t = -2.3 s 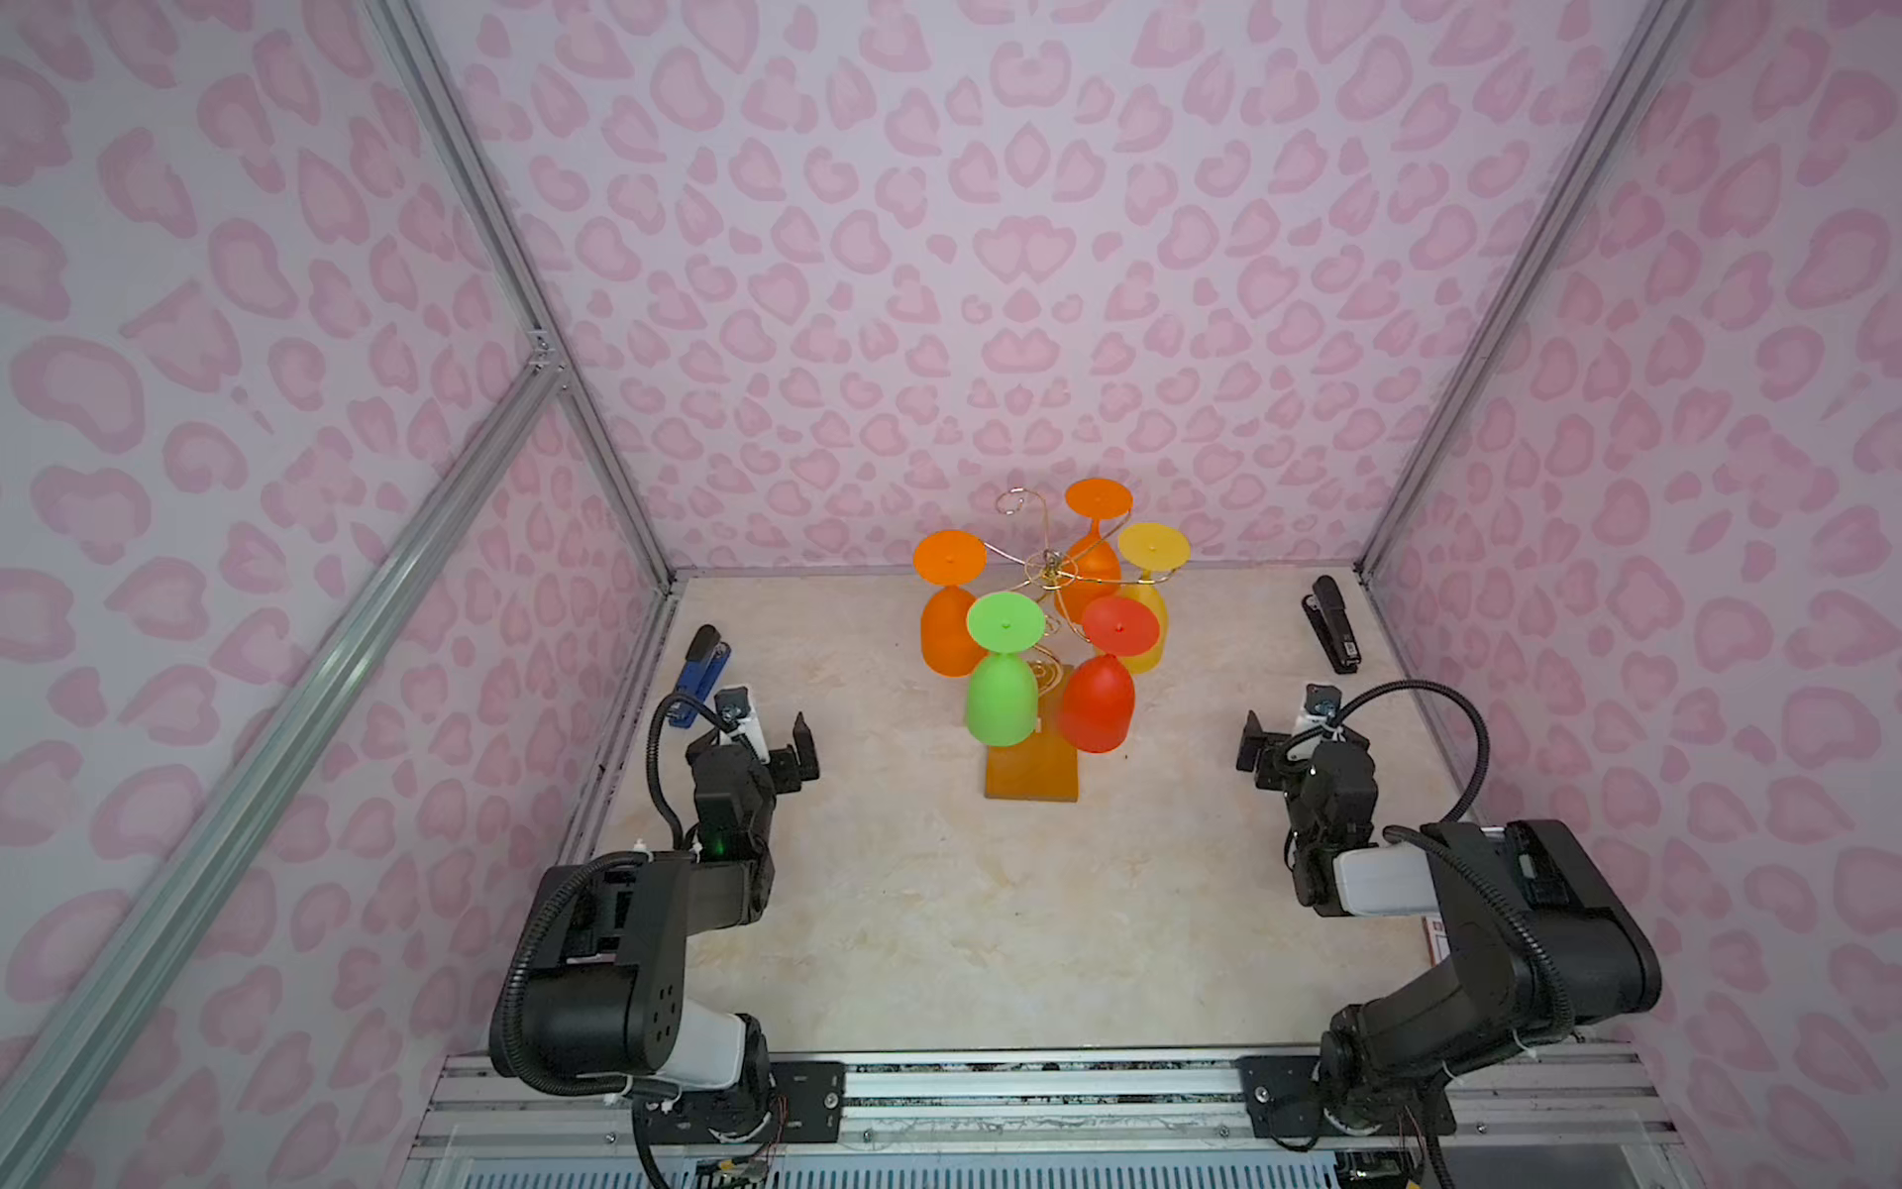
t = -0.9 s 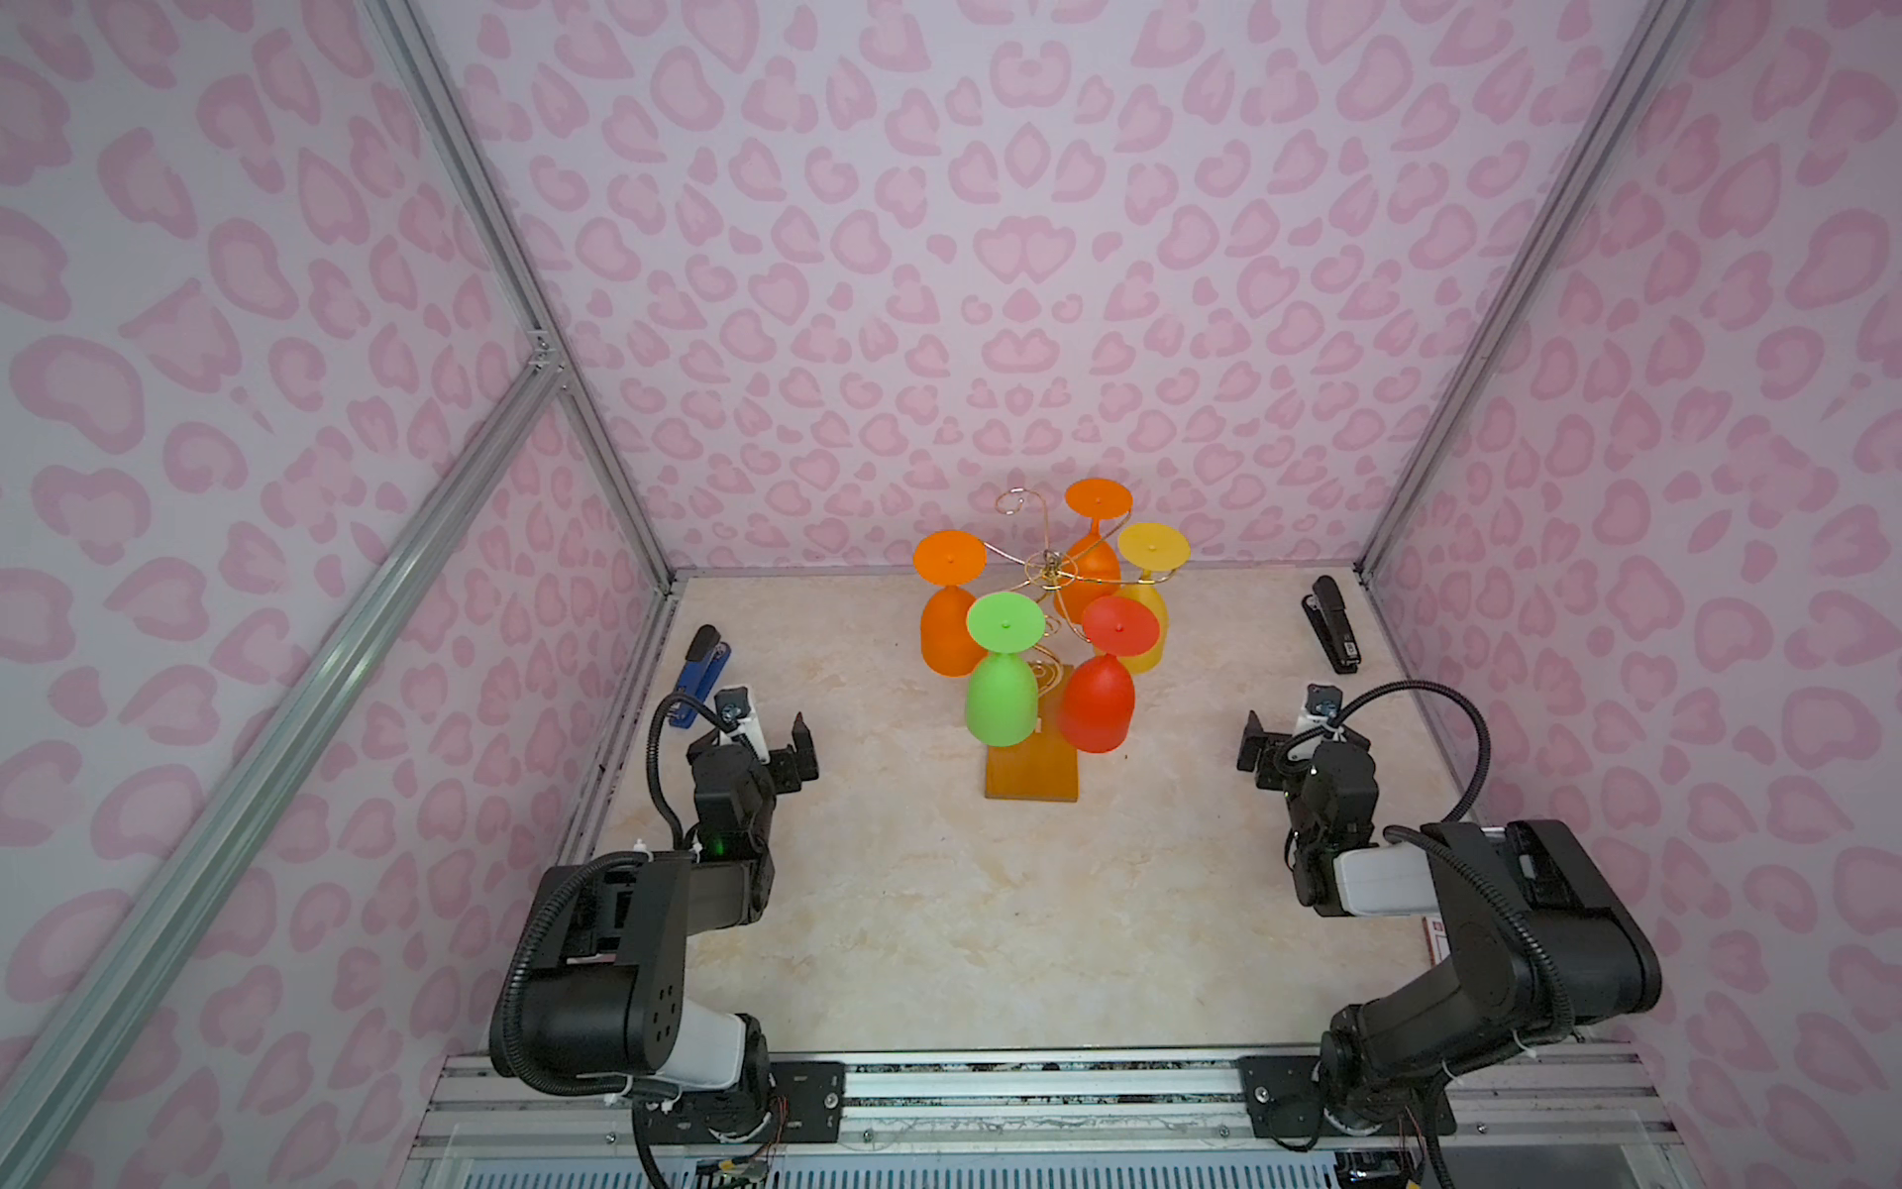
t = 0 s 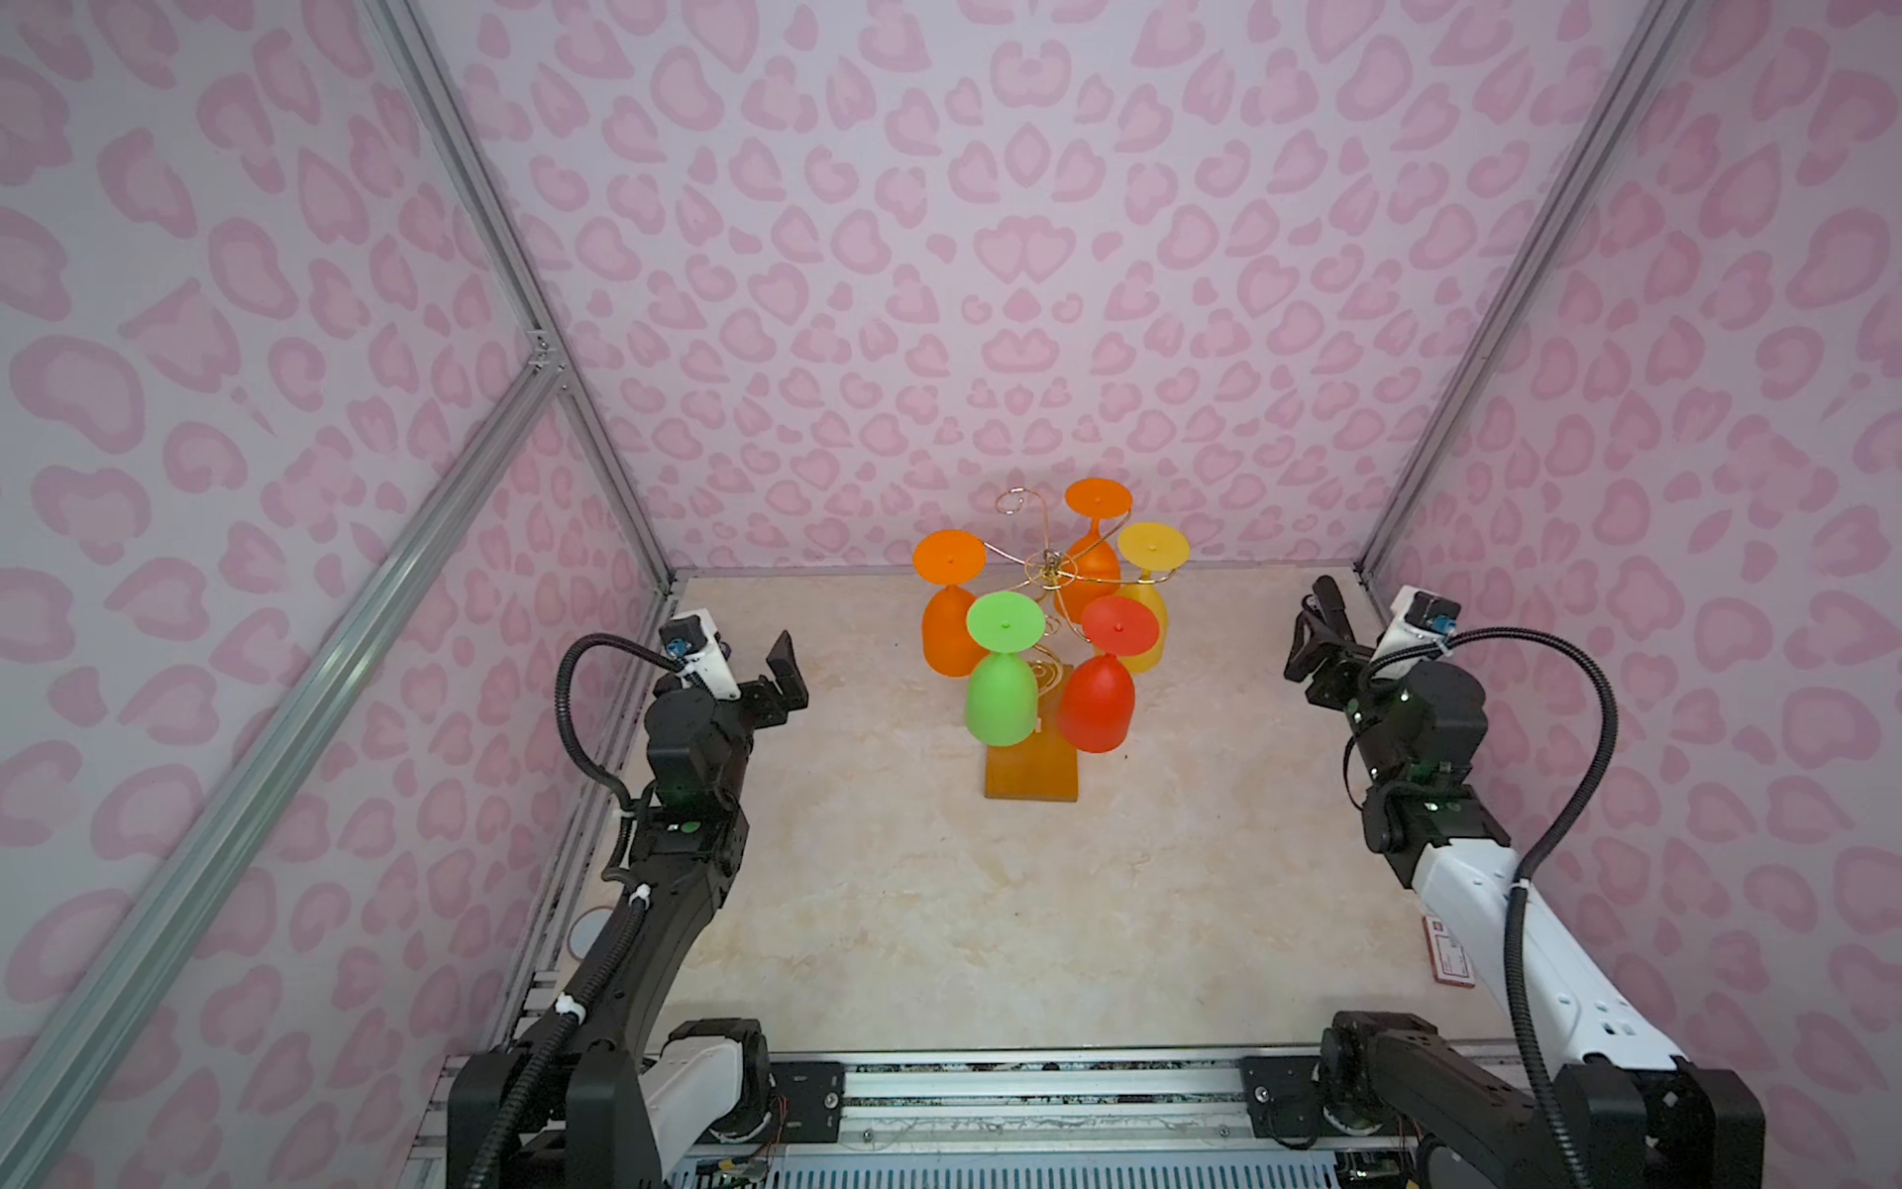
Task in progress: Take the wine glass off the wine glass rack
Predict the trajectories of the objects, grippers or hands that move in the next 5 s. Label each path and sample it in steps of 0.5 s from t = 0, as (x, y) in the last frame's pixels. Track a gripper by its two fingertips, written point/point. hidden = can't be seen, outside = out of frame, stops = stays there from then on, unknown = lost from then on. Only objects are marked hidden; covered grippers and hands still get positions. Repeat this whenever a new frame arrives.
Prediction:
robot's left gripper: (707, 651)/(787, 635) (768, 631)/(829, 619) (792, 631)/(844, 625) stops
robot's right gripper: (1302, 615)/(1374, 634) (1321, 460)/(1342, 492) (1197, 401)/(1205, 431) (1133, 451)/(1150, 474) (1119, 479)/(1133, 495) stops

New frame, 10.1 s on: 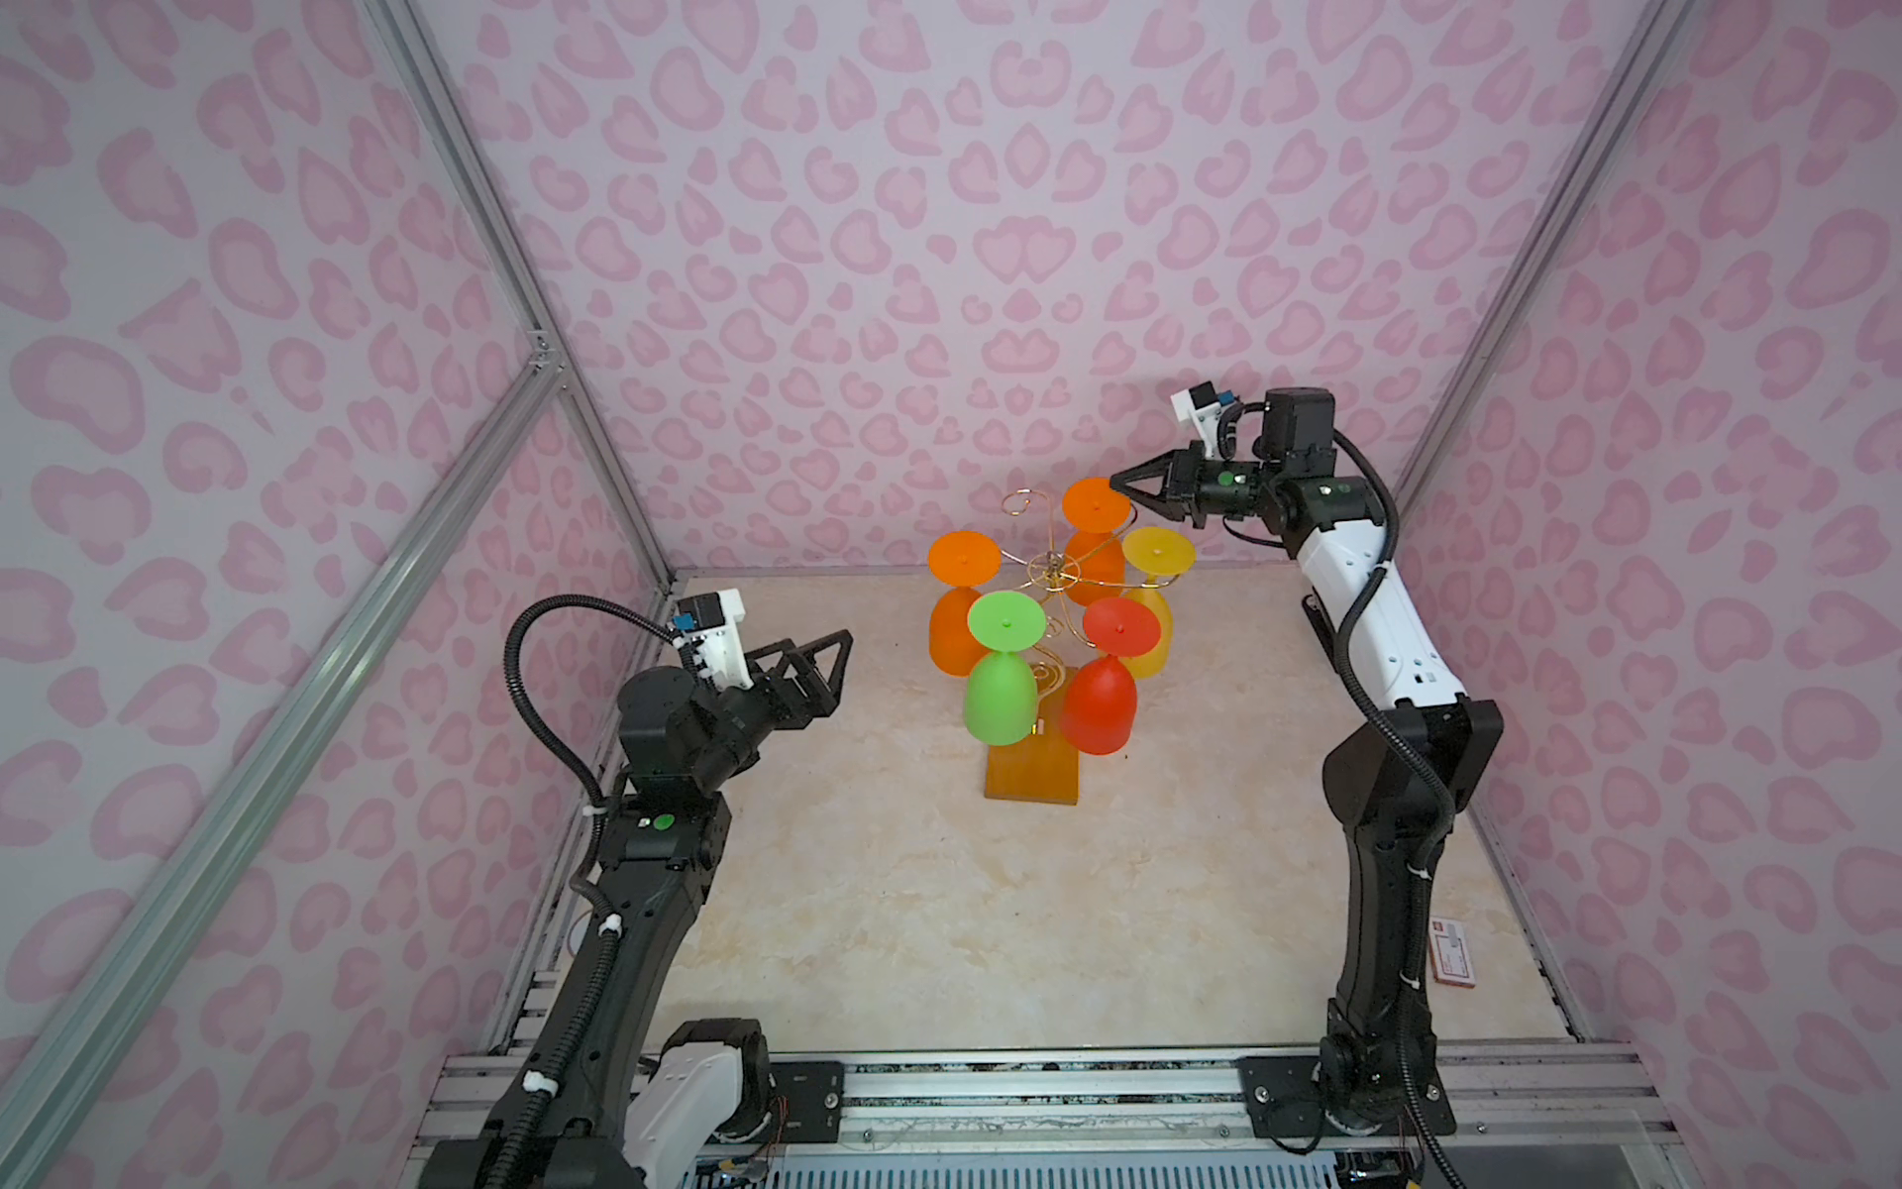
orange wine glass: (1097, 550) (1097, 547) (1091, 532) (1100, 536) (1112, 542) (1112, 549) (1095, 536) (1081, 518) (1114, 497) (1194, 480) (1239, 463)
robot's right gripper: (1110, 483)/(1110, 483) (1115, 485)/(1115, 485) (1118, 470)/(1118, 470) (1127, 476)/(1127, 477) (1140, 480)/(1140, 480) (1141, 487)/(1141, 487) (1119, 476)/(1120, 476) (1104, 453)/(1104, 453) (1137, 430)/(1137, 430) (1239, 424)/(1239, 424) (1313, 416)/(1313, 416)

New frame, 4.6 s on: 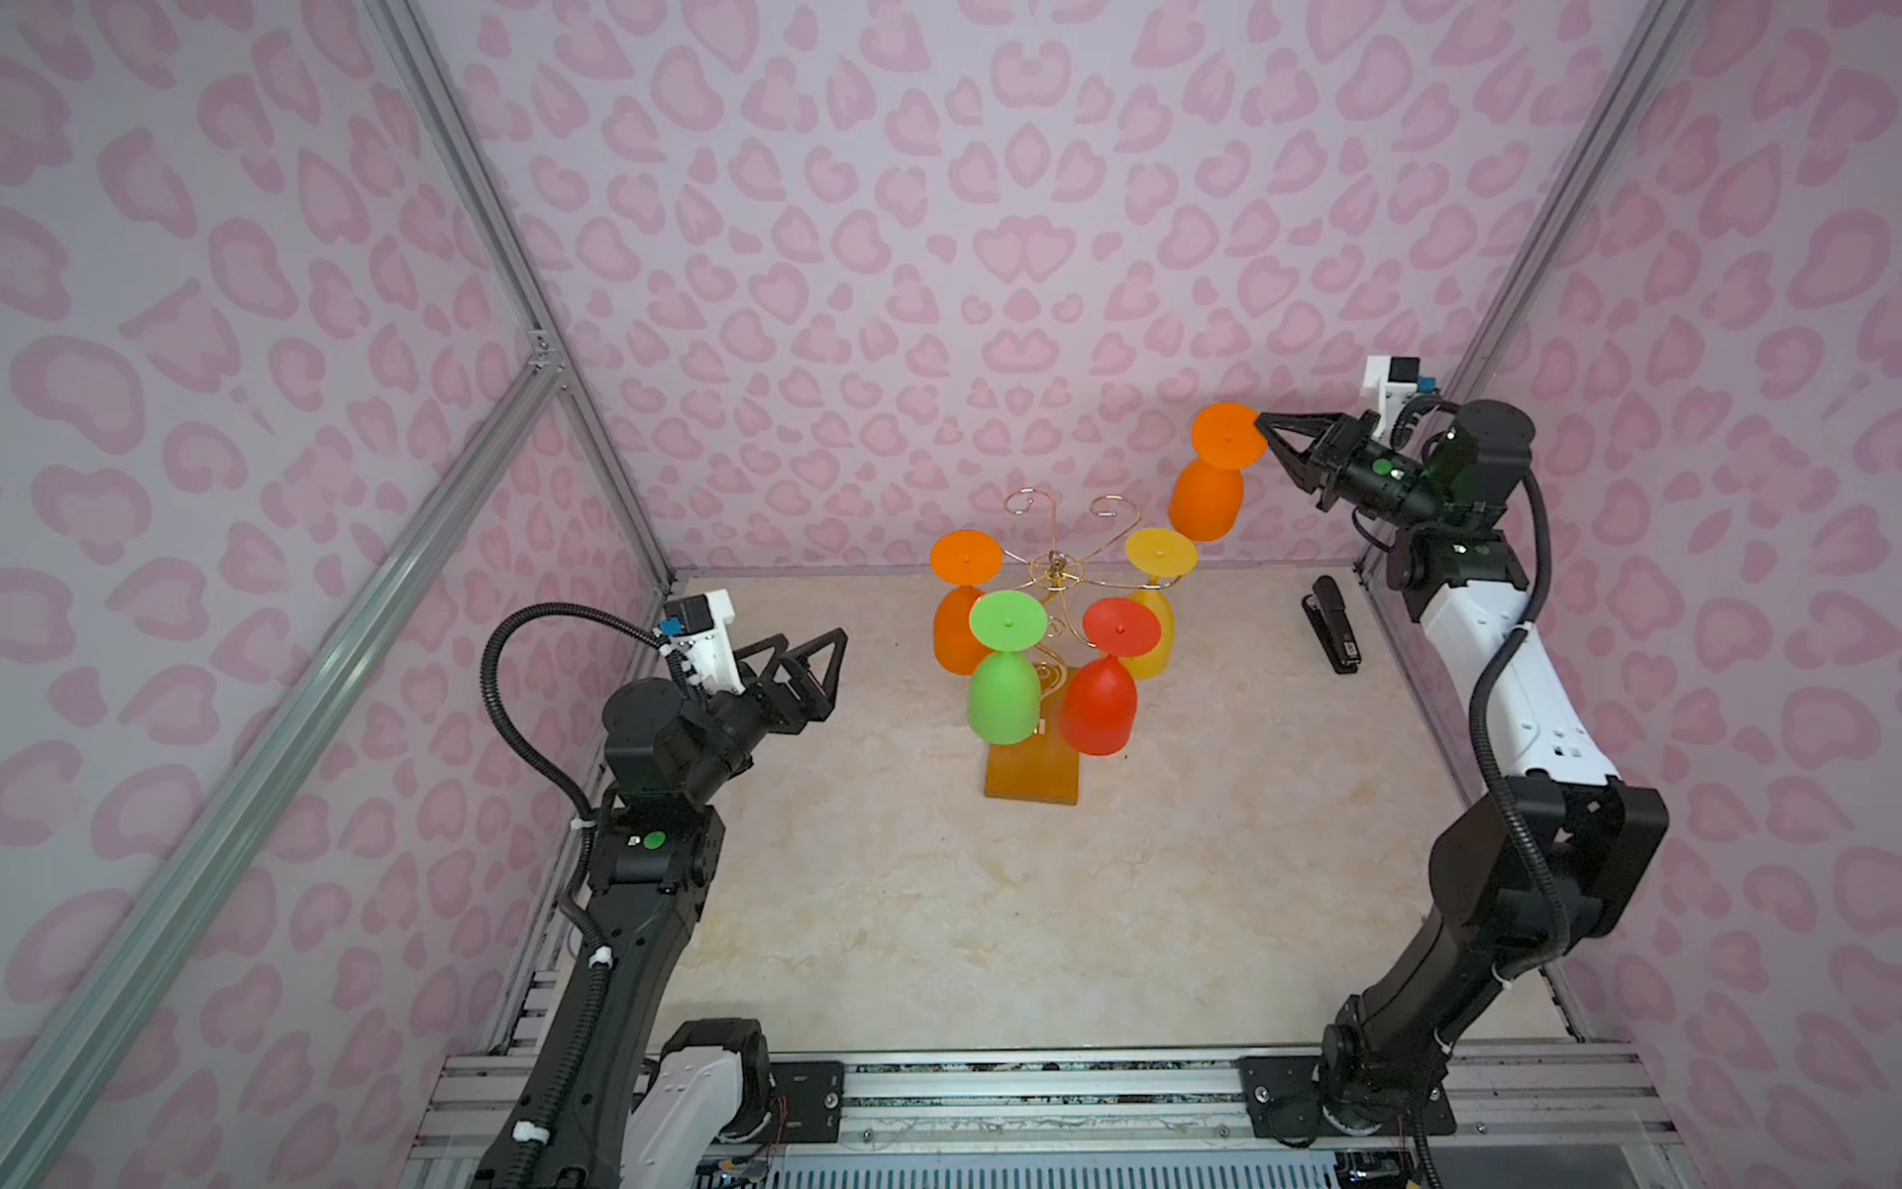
orange wine glass: (1216, 476) (1248, 458) (1123, 473) (1093, 487) (1086, 488) (1060, 502) (1044, 489) (1039, 472) (1035, 494) (1031, 631) (1042, 801)
robot's left gripper: (785, 638)/(842, 635) (804, 594)/(854, 597) (926, 510)/(950, 542) (971, 488)/(964, 534) (995, 502)/(983, 551) (1001, 515)/(993, 545) (999, 534)/(998, 537) (998, 525)/(997, 529) (983, 498)/(984, 502) (985, 687)/(987, 693) (1009, 838)/(1011, 843)
robot's right gripper: (1262, 420)/(1262, 420) (1308, 421)/(1308, 421) (1234, 454)/(1233, 454) (1219, 473)/(1219, 473) (1217, 477)/(1217, 477) (1178, 479)/(1178, 479) (1173, 451)/(1173, 451) (1259, 438)/(1232, 441) (1270, 475)/(1279, 482) (1299, 606)/(1321, 621) (1297, 641)/(1320, 657)

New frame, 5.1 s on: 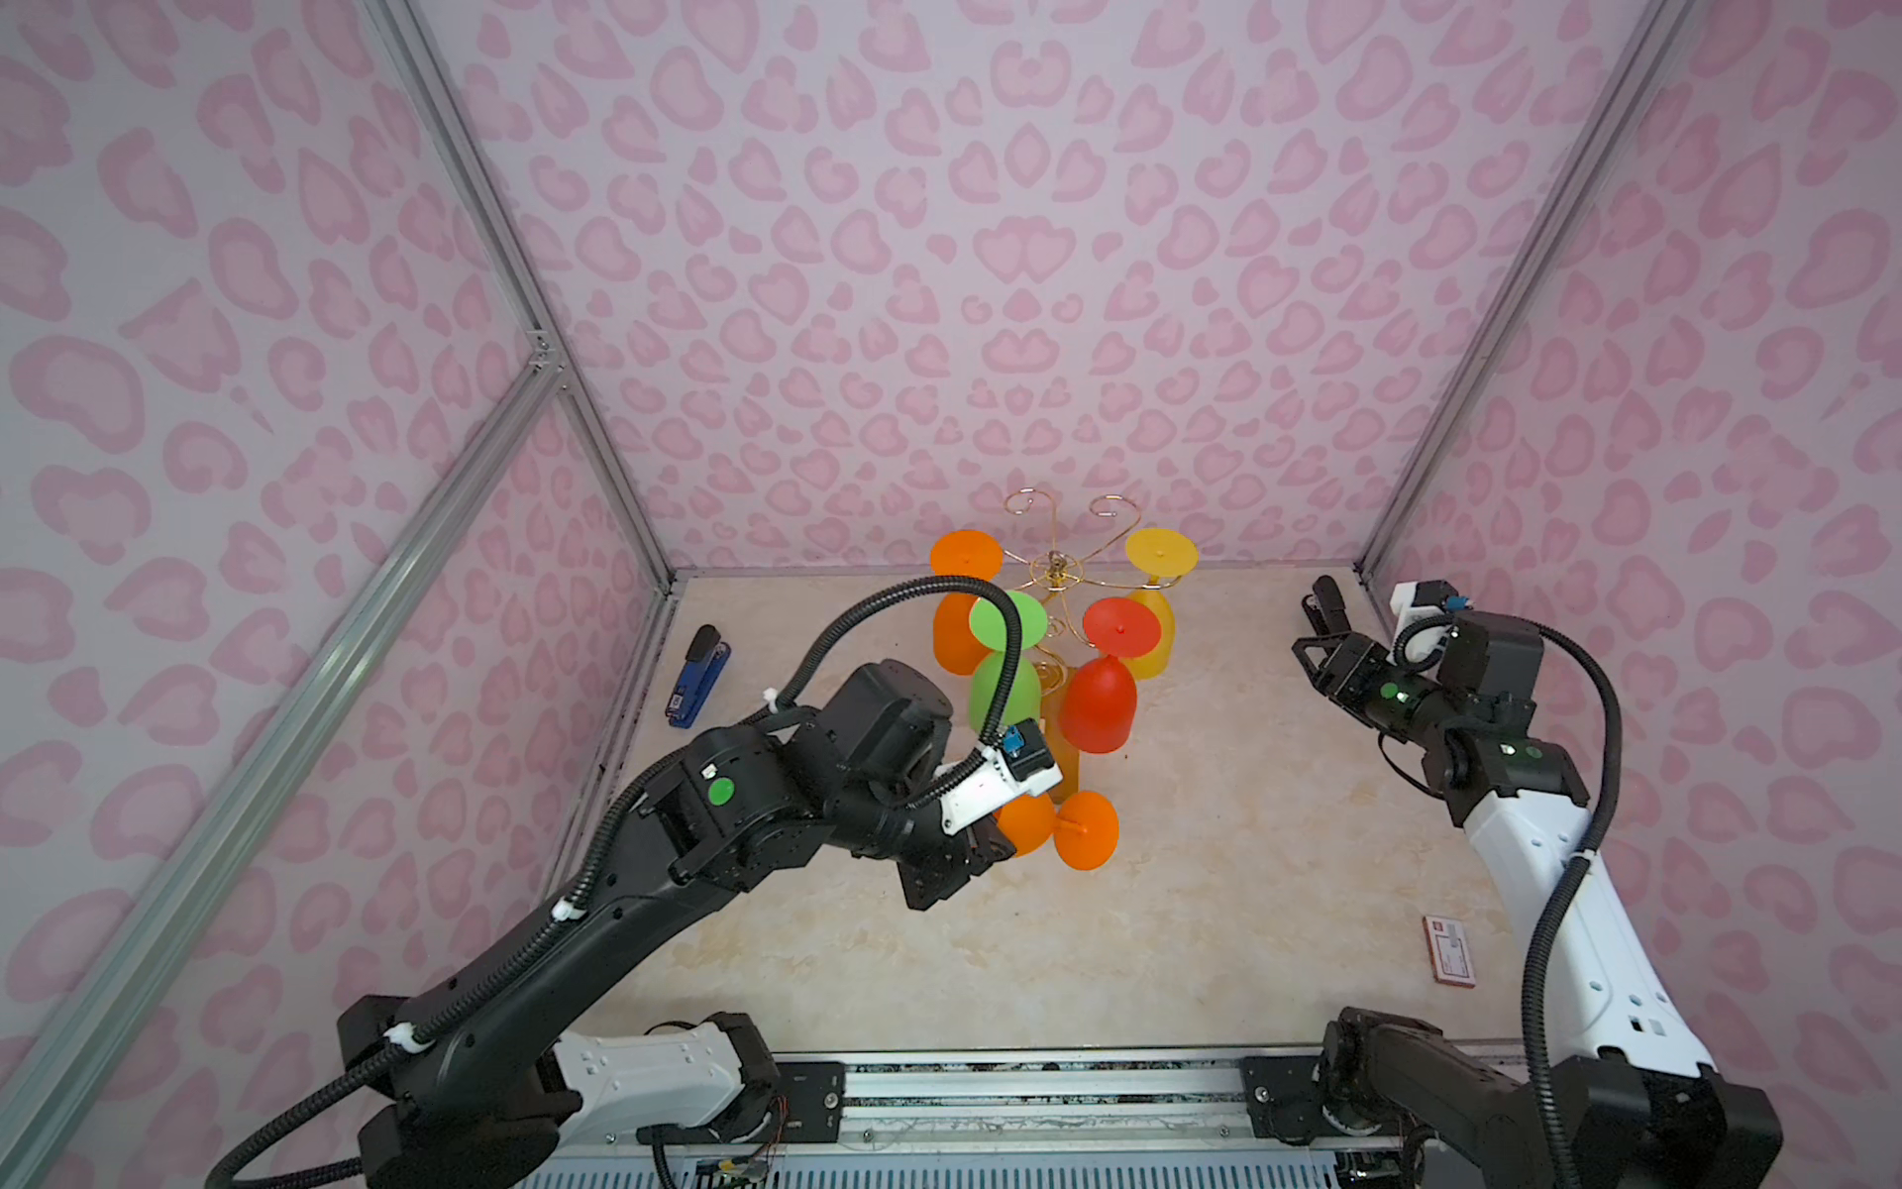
robot's left gripper: (1010, 849)/(1012, 853) (1030, 889)/(1032, 893) (1035, 883)/(1038, 887) (1024, 846)/(1047, 891) (1009, 784)/(1040, 841) (798, 648)/(902, 677) (744, 642)/(853, 649) (754, 641)/(861, 649) (762, 640)/(868, 650) (774, 636)/(879, 648) (777, 635)/(882, 647)
robot's right gripper: (1296, 644)/(1318, 661) (1290, 649)/(1309, 664) (1288, 647)/(1306, 663) (1283, 645)/(1309, 668) (1280, 621)/(1302, 645) (1202, 526)/(1215, 547) (1174, 516)/(1184, 533) (1174, 534)/(1182, 545) (1176, 543)/(1177, 543) (1192, 542)/(1192, 542) (1195, 533)/(1195, 533)

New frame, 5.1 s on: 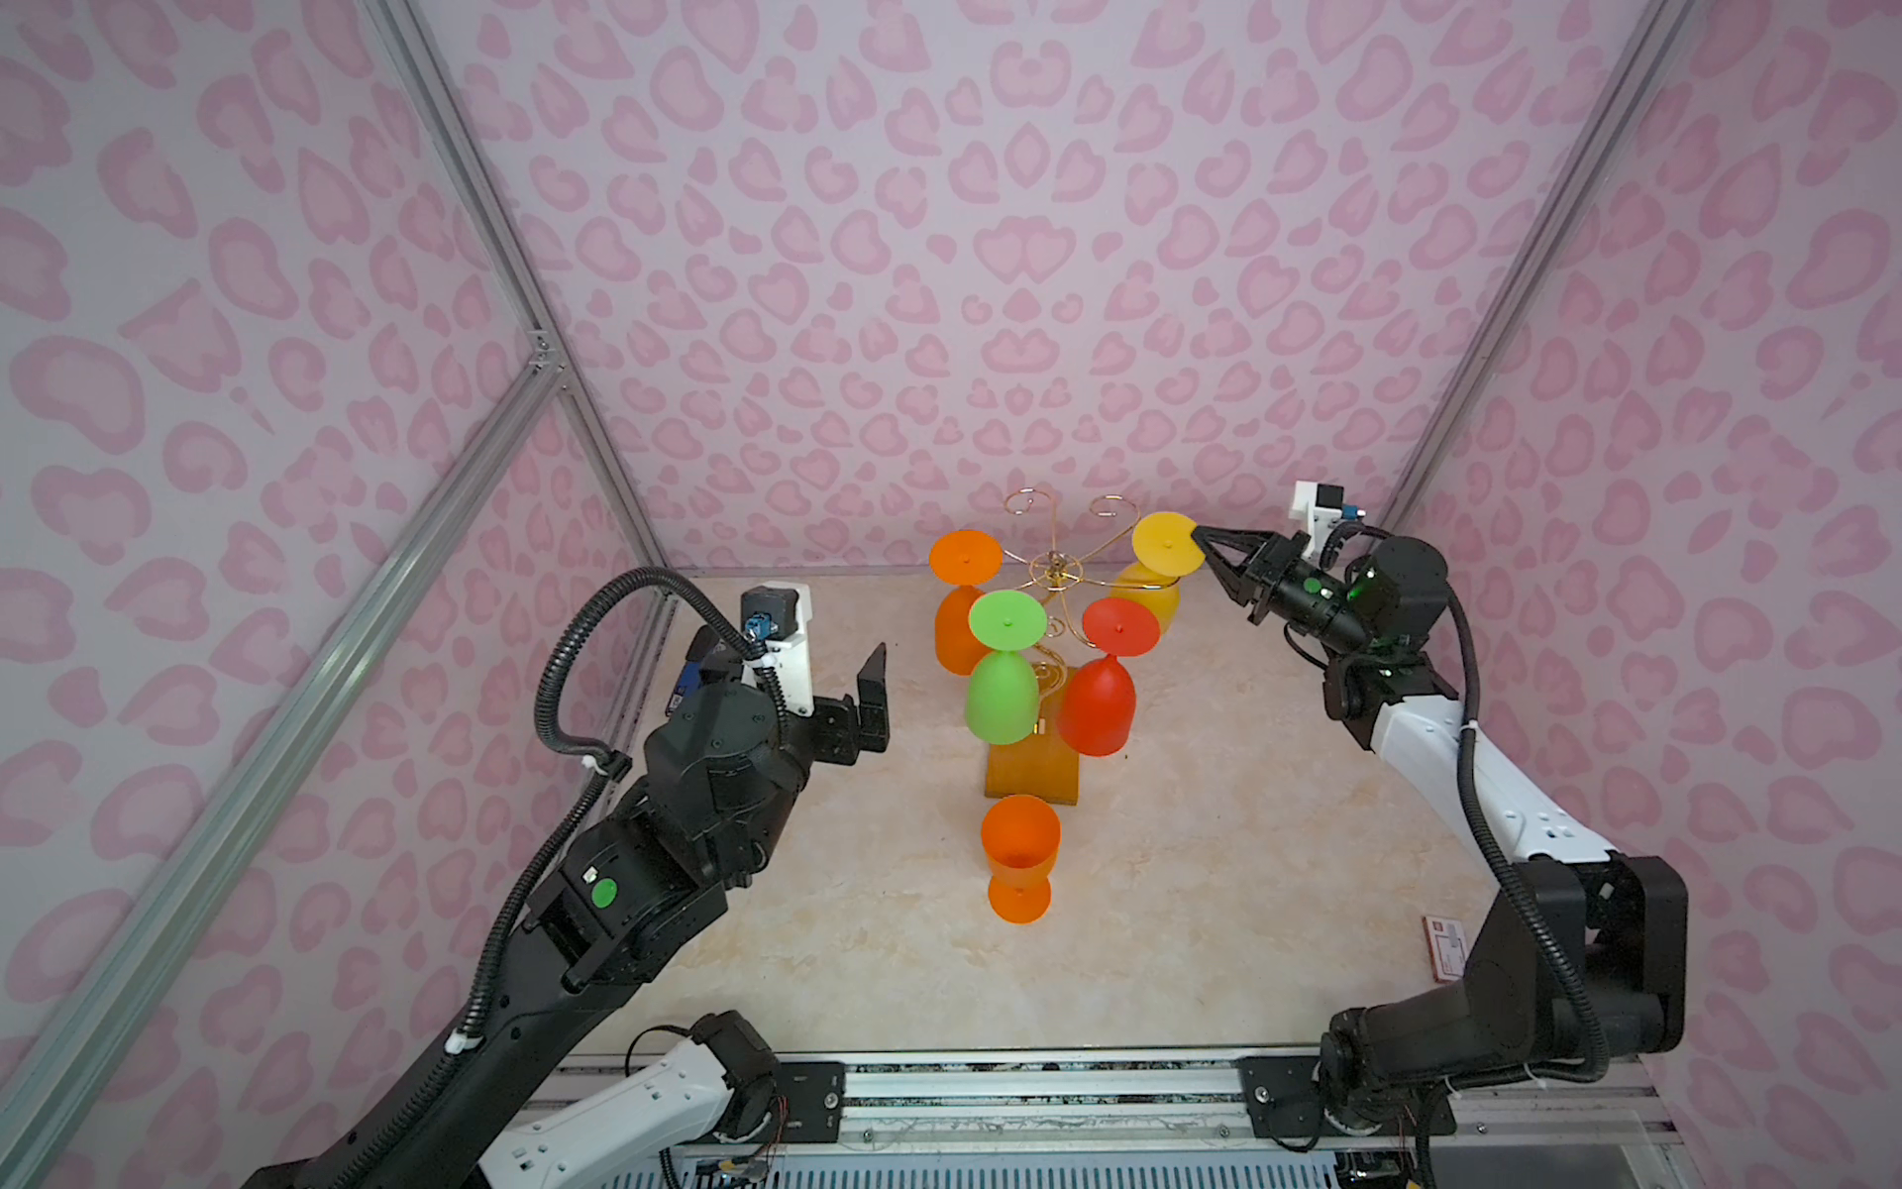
yellow wine glass: (1153, 577) (1159, 587) (1140, 589) (1126, 576) (1157, 557) (1233, 532) (1258, 511) (1195, 508) (1162, 517) (1145, 524) (1147, 520)
robot's left gripper: (776, 634)/(881, 647) (778, 634)/(883, 648) (778, 634)/(883, 648) (775, 634)/(880, 649) (786, 636)/(889, 652) (823, 636)/(921, 662) (976, 613)/(1039, 679) (1043, 548)/(1064, 613) (1061, 530)/(1075, 583) (1073, 515)/(1077, 548) (1071, 533)/(1070, 546)
robot's right gripper: (1196, 532)/(1196, 533) (1195, 545)/(1195, 545) (1175, 551)/(1175, 551) (1158, 532)/(1158, 532) (1189, 509)/(1189, 509) (1290, 504)/(1290, 504) (1375, 486)/(1375, 486) (1306, 516)/(1306, 516) (1286, 521)/(1286, 521) (1263, 528)/(1263, 528) (1278, 504)/(1278, 504)

